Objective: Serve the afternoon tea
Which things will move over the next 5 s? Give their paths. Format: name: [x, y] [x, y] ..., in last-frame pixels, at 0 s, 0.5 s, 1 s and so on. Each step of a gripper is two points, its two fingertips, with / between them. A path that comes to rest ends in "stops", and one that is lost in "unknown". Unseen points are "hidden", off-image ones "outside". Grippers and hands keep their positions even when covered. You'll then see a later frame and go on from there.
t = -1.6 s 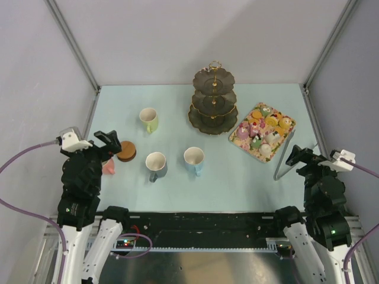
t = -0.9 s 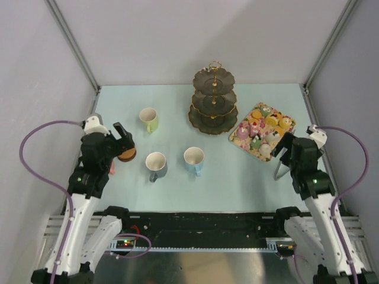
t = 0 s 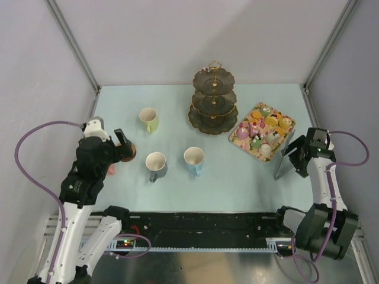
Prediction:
metal tongs: [291, 156] [291, 156] [292, 156] [294, 154] [284, 140] [268, 128] [261, 135] [238, 139] [211, 141] [181, 136] [176, 135]
robot's left gripper: [107, 148]/[129, 142] [106, 149]/[129, 144] [105, 150]/[128, 144] [106, 149]/[129, 144] [109, 146]/[132, 142] [112, 143]/[135, 139] [110, 141]/[134, 137] [105, 142]/[128, 136] [139, 136]/[156, 128] [159, 129]/[172, 120] [164, 129]/[174, 119]
robot's right gripper: [284, 155]/[297, 170] [282, 158]/[295, 172] [282, 158]/[293, 169] [288, 161]/[291, 164] [281, 145]/[285, 147] [261, 135]/[268, 137] [258, 139]/[265, 140] [255, 145]/[262, 145] [212, 147]/[219, 144] [185, 148]/[191, 143] [181, 146]/[186, 142]

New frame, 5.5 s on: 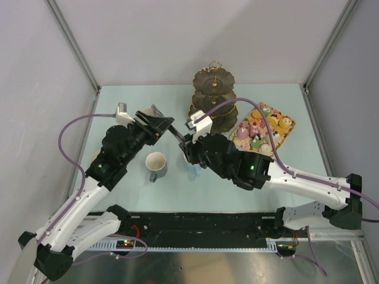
metal tongs: [177, 135] [177, 134] [177, 134] [177, 134] [177, 135] [183, 134] [230, 138] [272, 141] [264, 145] [257, 145] [256, 143]
robot's left gripper: [168, 125]/[172, 118] [169, 123]/[172, 118] [170, 121]/[171, 118] [170, 122]/[171, 118] [170, 122]/[171, 119] [167, 125]/[171, 117] [133, 128]/[145, 120] [103, 145]/[124, 135] [98, 153]/[121, 144] stops
robot's right gripper: [180, 144]/[185, 141] [179, 143]/[184, 140] [179, 143]/[183, 140] [176, 145]/[184, 140] [175, 146]/[183, 141] [180, 143]/[185, 140] [220, 133]/[224, 132] [268, 149]/[272, 150] [258, 156]/[265, 157] [253, 154]/[264, 156] [250, 153]/[261, 155]

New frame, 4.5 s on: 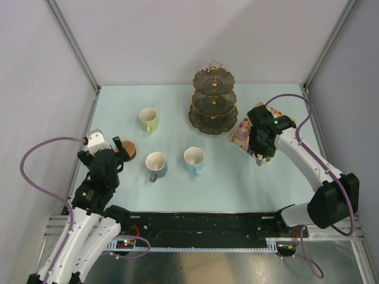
metal tongs: [258, 145] [256, 143] [254, 142] [245, 137] [220, 136] [208, 132] [207, 131] [209, 128] [211, 127] [210, 128] [214, 131]
robot's right gripper: [253, 154]/[264, 156] [251, 153]/[261, 155] [253, 154]/[260, 155] [244, 146]/[251, 145] [219, 145]/[225, 143] [207, 139]/[212, 137] [205, 138]/[211, 136] [207, 134]/[213, 132] [209, 131]/[215, 130] [210, 134]/[215, 132] [208, 135]/[216, 134]

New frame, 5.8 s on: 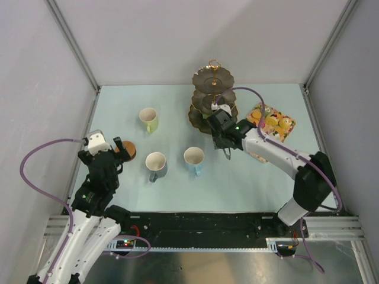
metal tongs: [220, 135] [252, 144] [264, 138] [261, 136] [259, 137] [260, 137] [248, 130] [236, 126] [228, 123] [223, 120] [223, 120]
pink cake with red topping: hidden hidden [254, 130] [254, 130] [254, 130] [255, 127] [243, 116] [229, 116] hidden hidden hidden
robot's right gripper: [219, 144]/[228, 142] [249, 154]/[258, 154] [257, 142]/[267, 144] [255, 141]/[266, 142] [254, 144]/[264, 145] [259, 146]/[265, 146] [245, 134]/[251, 134] [233, 134]/[239, 133] [225, 127]/[231, 127] [222, 123]/[228, 123] [221, 123]/[228, 122]

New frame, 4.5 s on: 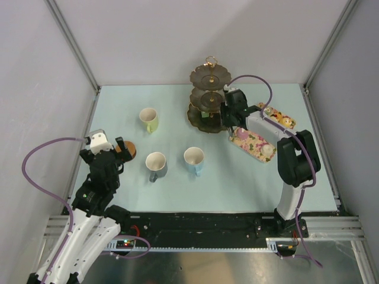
metal tongs: [223, 120] [223, 120] [224, 121] [233, 126] [254, 131] [283, 130] [277, 136] [272, 140] [269, 141] [267, 142] [259, 140]
robot's right gripper: [222, 123]/[228, 123] [221, 123]/[228, 122] [221, 125]/[231, 124] [229, 134]/[240, 132] [252, 137]/[264, 138] [279, 135]/[291, 140] [271, 142]/[283, 147] [265, 147]/[276, 152] [261, 148]/[270, 152] [262, 149]/[267, 152] [254, 145]/[260, 147]

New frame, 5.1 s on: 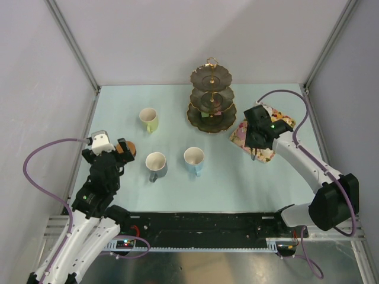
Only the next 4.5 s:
metal tongs: [257, 139] [242, 140] [228, 140] [219, 134] [216, 133] [226, 136] [240, 141] [260, 138] [280, 126] [278, 121]
white roll cake: hidden hidden [221, 125] [213, 120] [210, 120] stops
robot's right gripper: [249, 145]/[256, 145] [237, 148]/[243, 148] [226, 147]/[232, 146] [217, 140]/[223, 138] [216, 139]/[221, 138] [214, 140]/[224, 138] [226, 143]/[237, 141] [262, 145]/[274, 147] [274, 131]/[286, 136] [272, 127]/[284, 131]

